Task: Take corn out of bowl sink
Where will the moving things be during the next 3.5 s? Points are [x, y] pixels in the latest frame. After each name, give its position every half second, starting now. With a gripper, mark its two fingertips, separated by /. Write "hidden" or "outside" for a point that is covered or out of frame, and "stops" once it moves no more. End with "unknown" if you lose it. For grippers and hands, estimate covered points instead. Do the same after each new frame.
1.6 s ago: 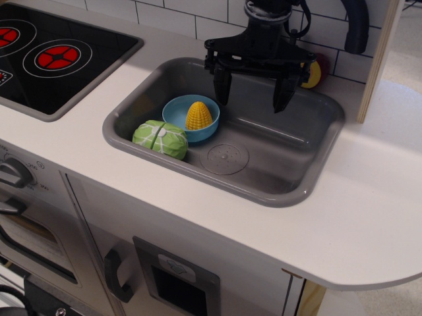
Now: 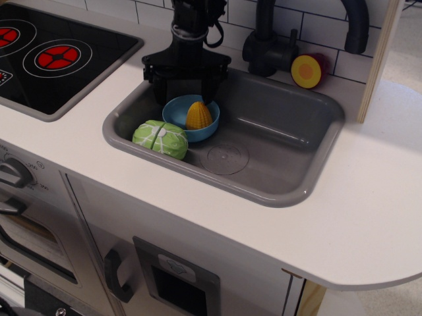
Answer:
yellow toy corn: [198, 117] [193, 118] [198, 120] [218, 124] [239, 128] [256, 138] [250, 145] [250, 145]
black robot gripper: [162, 105]/[207, 104] [171, 109]/[202, 109] [185, 113]/[208, 112] [207, 117]/[229, 115] [230, 121]/[250, 118] [248, 129]/[271, 127] [244, 125]/[285, 120] [226, 95]/[272, 88]

